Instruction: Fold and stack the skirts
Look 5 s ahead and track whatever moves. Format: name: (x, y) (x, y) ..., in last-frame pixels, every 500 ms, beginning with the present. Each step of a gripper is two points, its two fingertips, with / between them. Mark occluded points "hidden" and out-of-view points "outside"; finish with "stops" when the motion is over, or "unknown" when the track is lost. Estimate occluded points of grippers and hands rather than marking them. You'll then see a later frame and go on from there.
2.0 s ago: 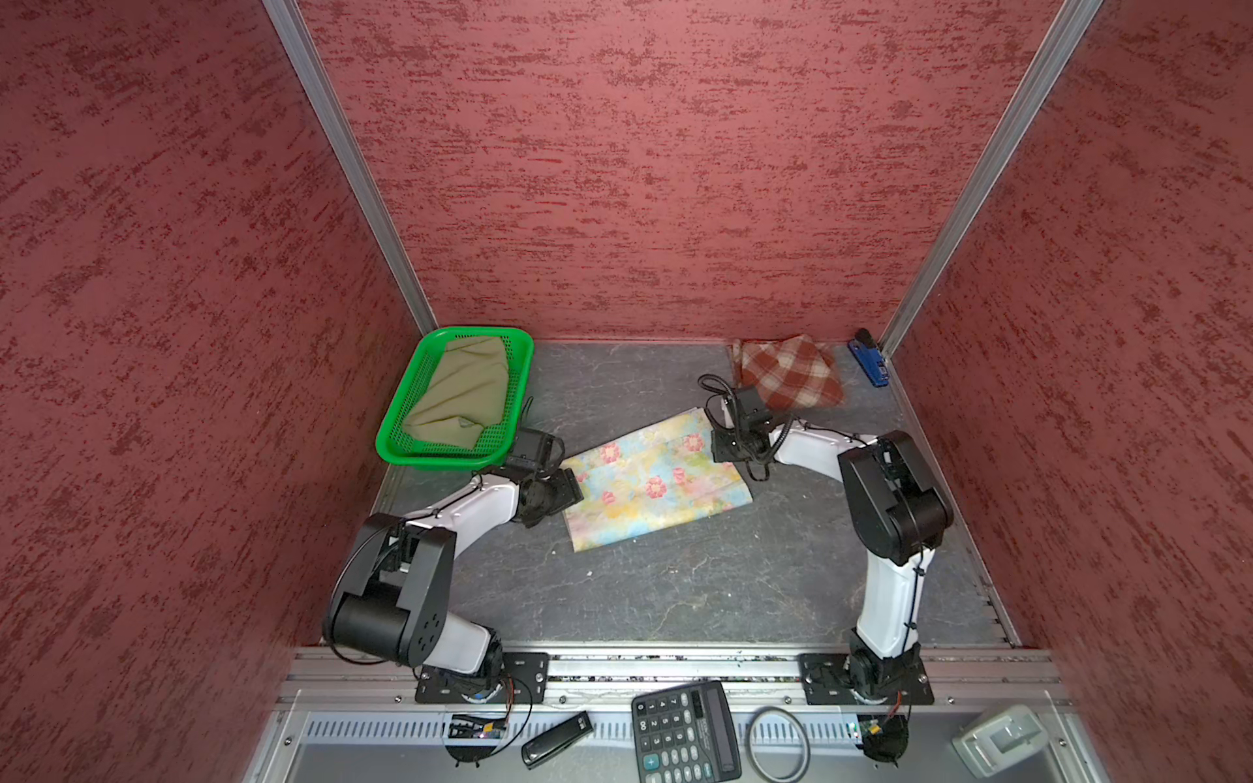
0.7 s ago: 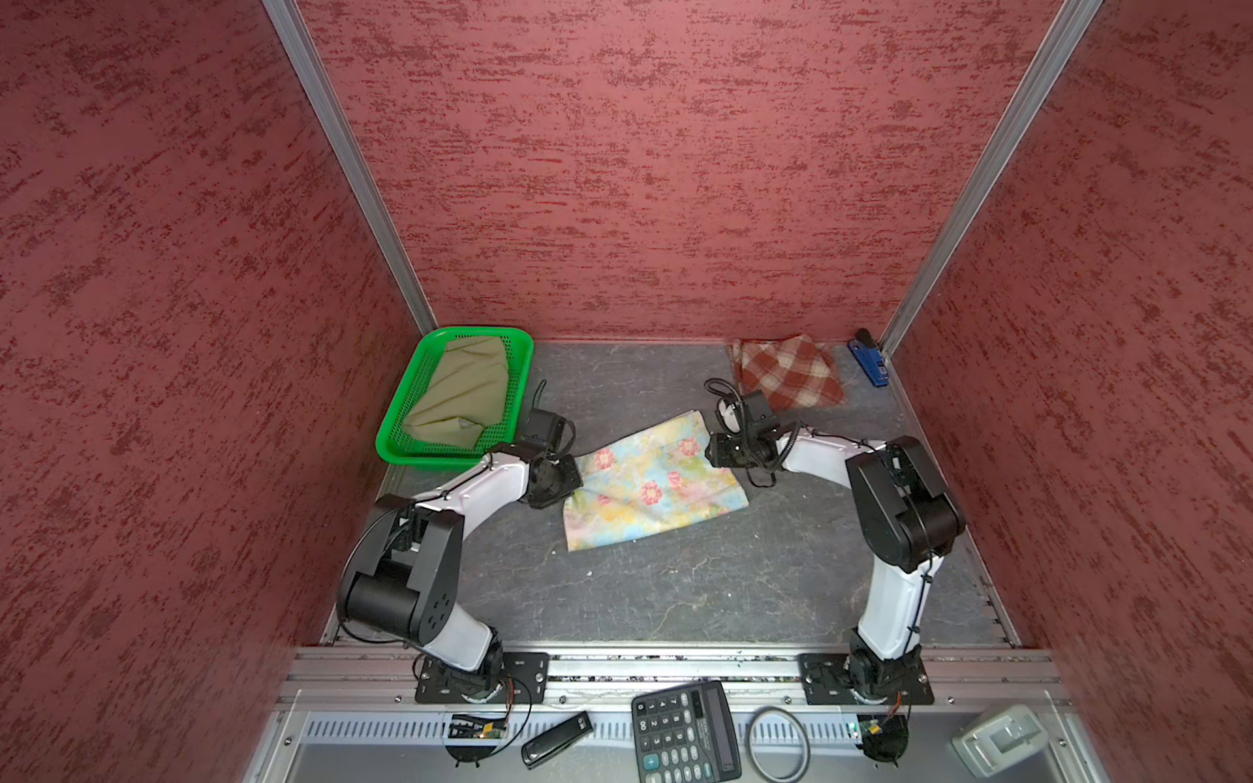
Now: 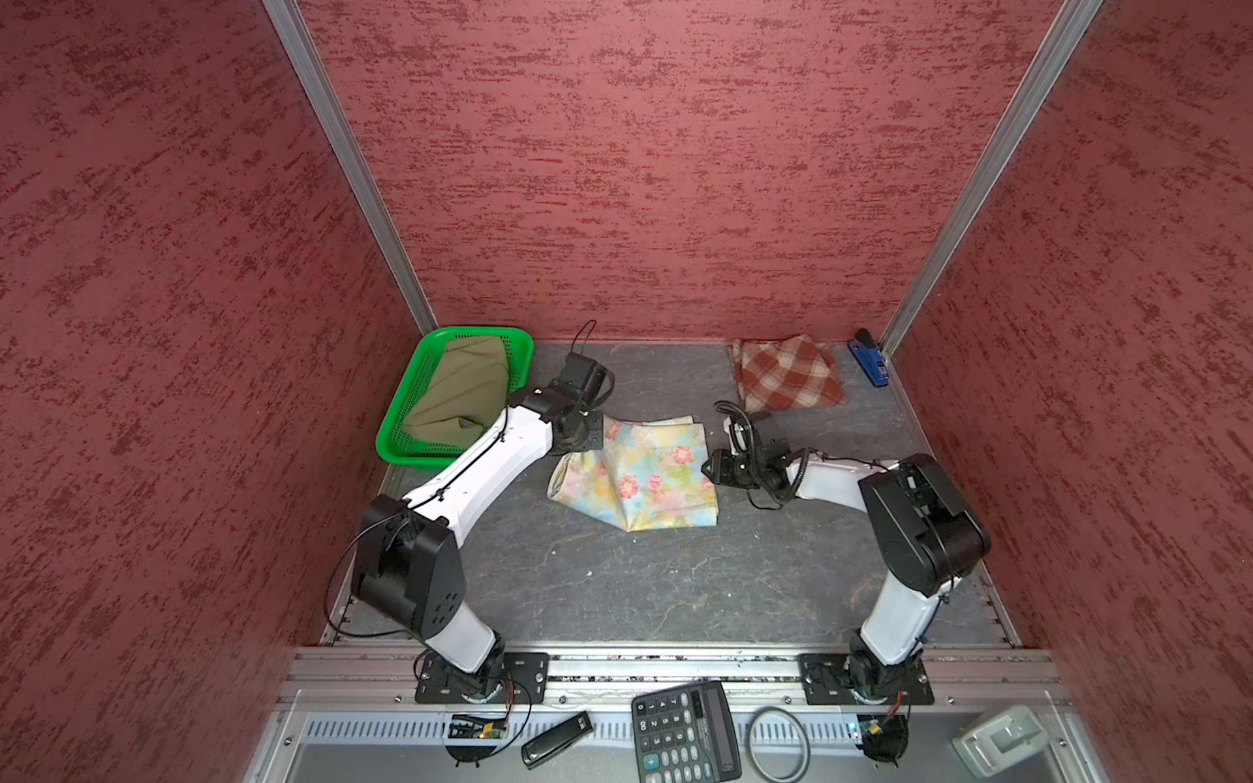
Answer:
pastel floral skirt: (642, 474) (659, 483) (671, 490) (680, 491) (684, 490) (685, 488) stops
robot's left gripper: (581, 438)/(583, 438) (640, 444)/(642, 445) (688, 464)/(690, 464) (701, 470)/(702, 469) (712, 470)/(747, 459) (712, 436)/(748, 423) (696, 478)/(730, 469) (720, 505)/(751, 494) (682, 460)/(714, 451) (652, 482)/(684, 470) (652, 485)/(684, 474)
robot's right gripper: (702, 470)/(717, 473) (703, 484)/(709, 487) (706, 489)/(711, 492) (711, 489)/(724, 500) (739, 485)/(756, 500) (741, 485)/(760, 500) (740, 466)/(757, 481) (749, 471)/(764, 485) (738, 463)/(756, 480) (723, 467)/(738, 481) (721, 453)/(727, 457)

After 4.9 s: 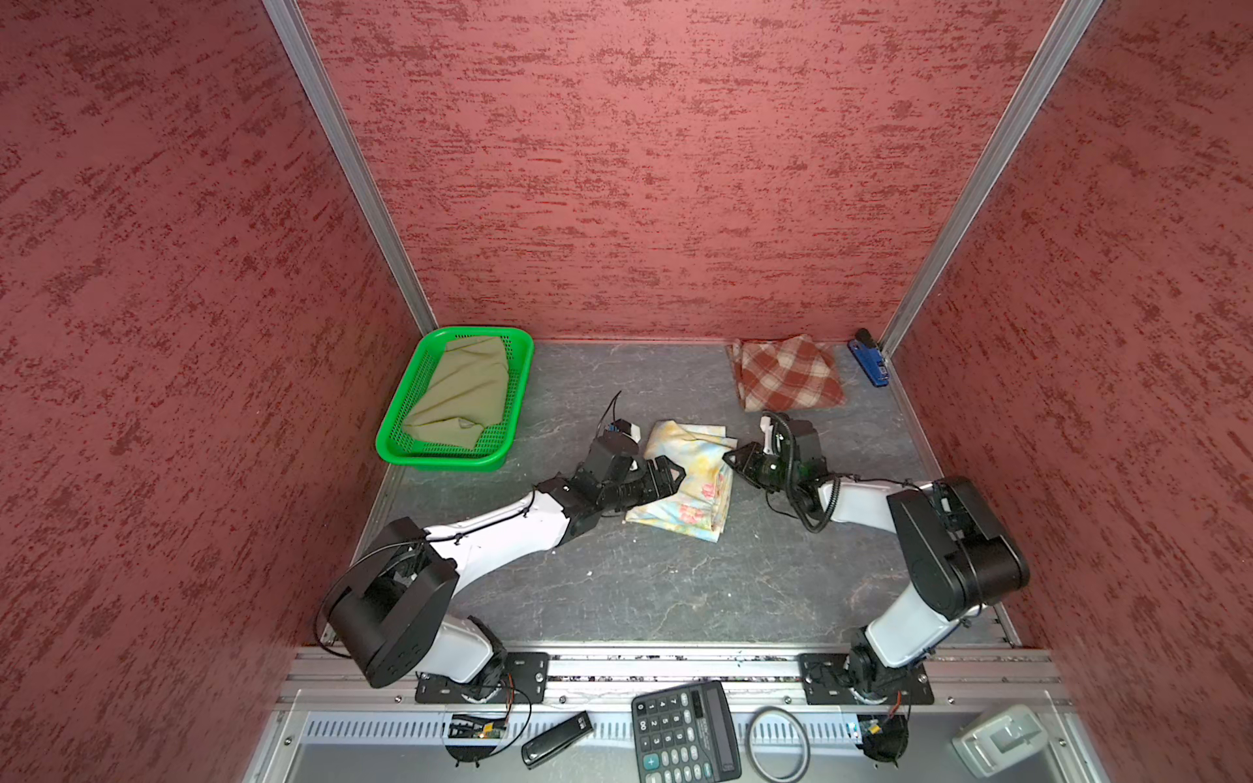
robot's left gripper: (652, 485)/(684, 473) (653, 485)/(684, 473) (648, 488)/(680, 477) (662, 437)/(694, 428) (690, 440)/(718, 432) (694, 440)/(720, 431) (694, 440)/(720, 430) (694, 441)/(720, 431) (694, 441)/(719, 431) (693, 438)/(721, 427) (658, 386)/(693, 375)
robot's right gripper: (723, 456)/(729, 461) (719, 448)/(720, 449) (713, 438)/(726, 445) (726, 433)/(746, 442) (721, 460)/(736, 465) (685, 480)/(697, 479) (665, 494)/(677, 490) (665, 488)/(679, 485) (685, 511)/(698, 510) (707, 497)/(727, 497) (727, 431)/(759, 442)

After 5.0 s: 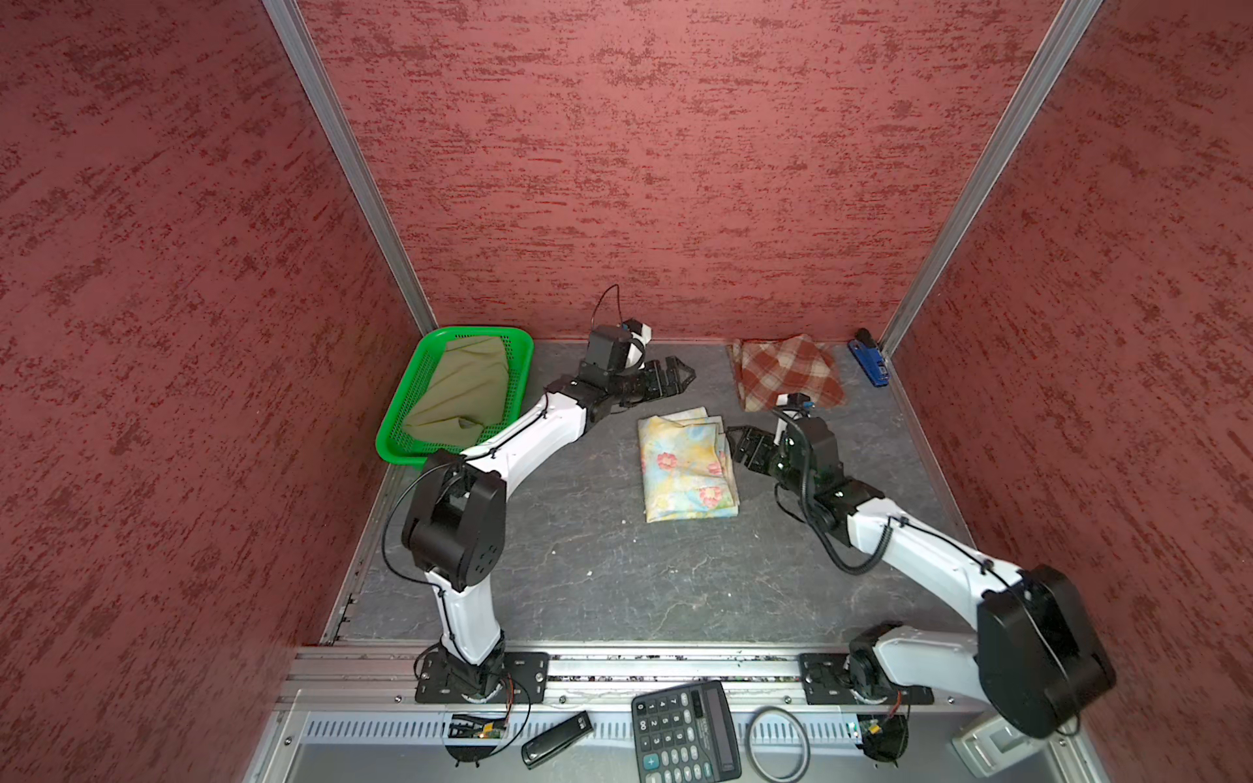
pastel floral skirt: (689, 468) (689, 468) (689, 468) (689, 468) (684, 469) (686, 467) (709, 433) (732, 391) (767, 357) (783, 354) (785, 360)
robot's left gripper: (658, 386)/(693, 375) (621, 447)/(659, 437) (630, 448)/(662, 441) (637, 443)/(663, 439) (641, 439)/(667, 435) (639, 432)/(671, 425) (626, 404)/(658, 395) stops
robot's right gripper: (727, 431)/(759, 442) (710, 448)/(743, 458) (702, 435)/(731, 441) (696, 429)/(717, 432) (698, 437)/(703, 438) (704, 433)/(706, 433) (719, 394)/(721, 394) (738, 349)/(740, 349) (781, 325)/(783, 326) (802, 314)/(804, 314) (810, 324)/(812, 324)

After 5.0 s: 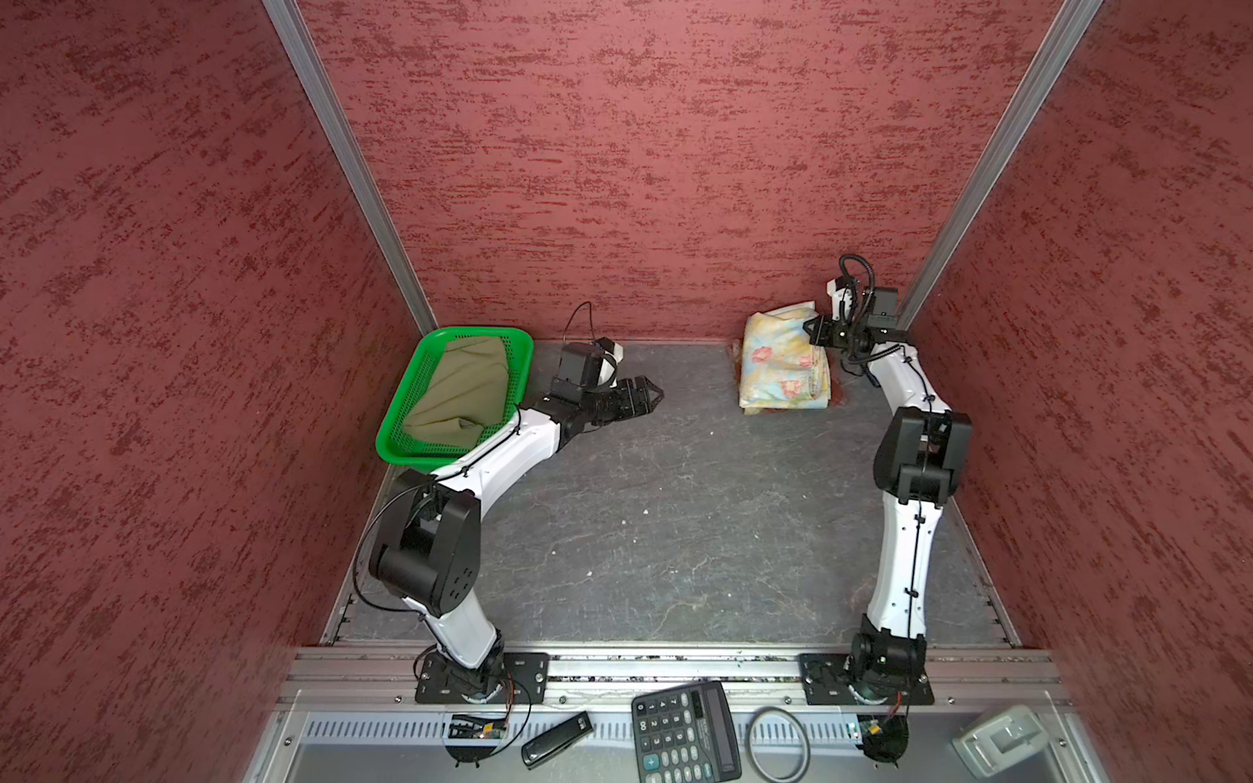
olive green skirt: (460, 391) (460, 391) (460, 391) (460, 391) (460, 391) (460, 391) (489, 383) (565, 370) (682, 403) (664, 442) (662, 439)
robot's left gripper: (631, 403)/(663, 394) (635, 401)/(669, 392) (592, 376)/(637, 366) (504, 384)/(554, 370) (466, 405)/(511, 386) (434, 443)/(464, 415) (461, 353)/(462, 352) (564, 252)/(565, 251) (588, 293)/(618, 280) (584, 421)/(630, 411) (567, 509)/(610, 497)
robot's right gripper: (810, 324)/(812, 324) (804, 322)/(821, 325) (817, 274)/(860, 280) (766, 366)/(816, 366) (728, 427)/(771, 422) (715, 435)/(756, 427) (720, 421)/(764, 414) (760, 359)/(804, 370) (783, 364)/(829, 378) (748, 414)/(790, 420) (731, 487)/(767, 496)

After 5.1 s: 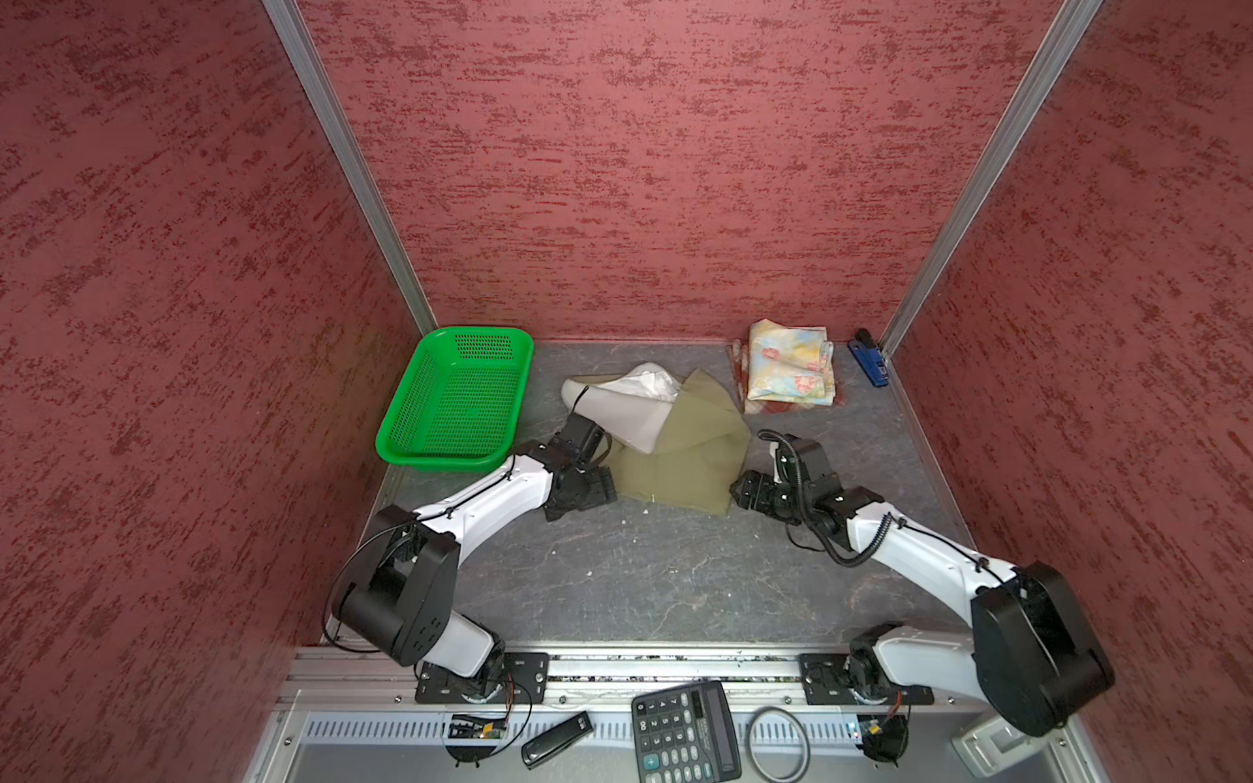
olive green skirt: (662, 438) (662, 438) (662, 438) (665, 424) (669, 410) (661, 405) (654, 443) (655, 466) stops
robot's left gripper: (568, 507)/(608, 494) (572, 504)/(598, 489) (587, 489)/(587, 489) (590, 420)/(591, 419) (573, 328)/(575, 327) (573, 309)/(575, 309) (584, 548)/(585, 548) (555, 535)/(583, 520) (574, 519)/(592, 508) (563, 502)/(581, 491) (558, 505)/(576, 495)
robot's right gripper: (729, 490)/(762, 502) (724, 502)/(744, 519) (717, 498)/(723, 504) (741, 416)/(742, 417) (780, 325)/(780, 326) (767, 292)/(768, 293) (749, 536)/(749, 537) (755, 492)/(755, 492) (750, 486)/(751, 486) (745, 503)/(780, 511) (744, 467)/(766, 476)

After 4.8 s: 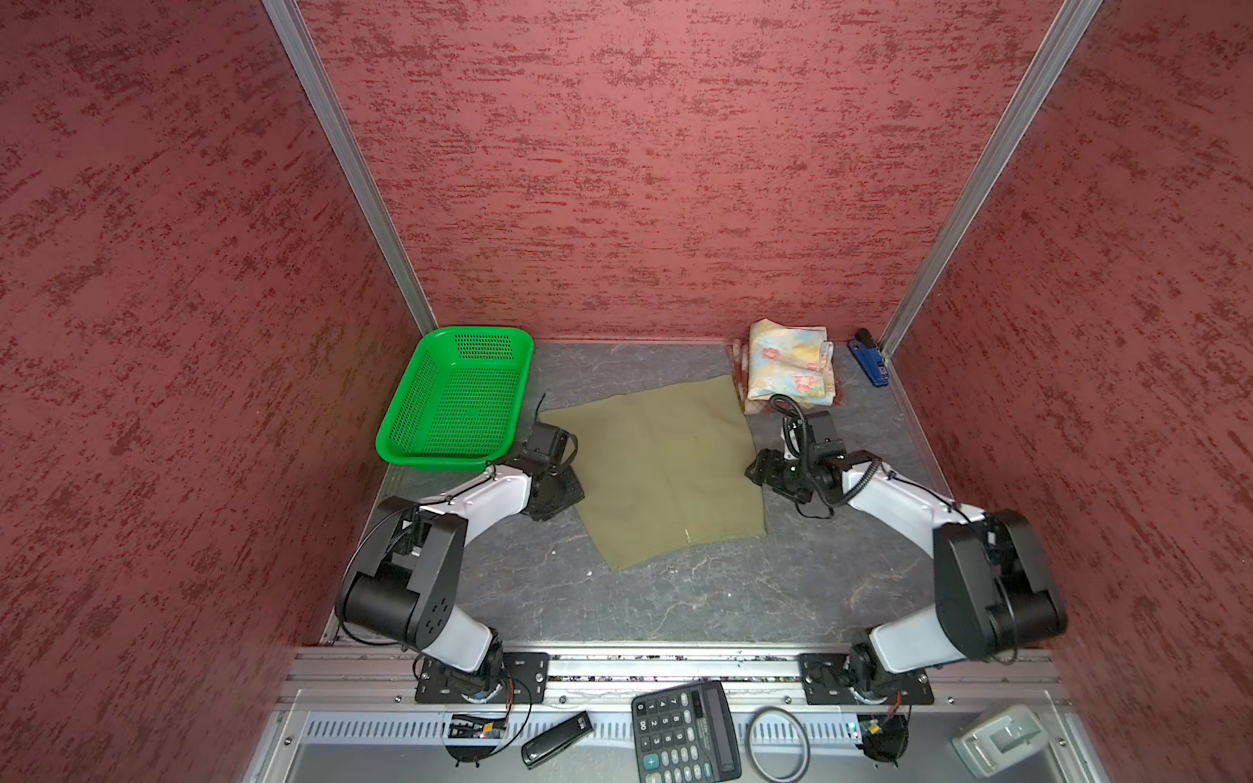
robot's left gripper: (559, 504)/(578, 493) (556, 506)/(575, 495) (556, 506)/(575, 496) (557, 506)/(576, 496) (567, 500)/(585, 491) (576, 482)/(590, 475) (586, 473)/(594, 468) (592, 469)/(599, 465) (581, 483)/(599, 473) (575, 496)/(592, 486) (576, 494)/(592, 485)
robot's right gripper: (745, 473)/(772, 485) (743, 461)/(756, 467) (750, 454)/(765, 460) (759, 499)/(779, 510) (750, 506)/(751, 507) (744, 483)/(746, 483) (675, 485)/(677, 485) (624, 514)/(625, 513) (606, 520)/(639, 510) (694, 492)/(722, 506) (694, 475)/(706, 497)

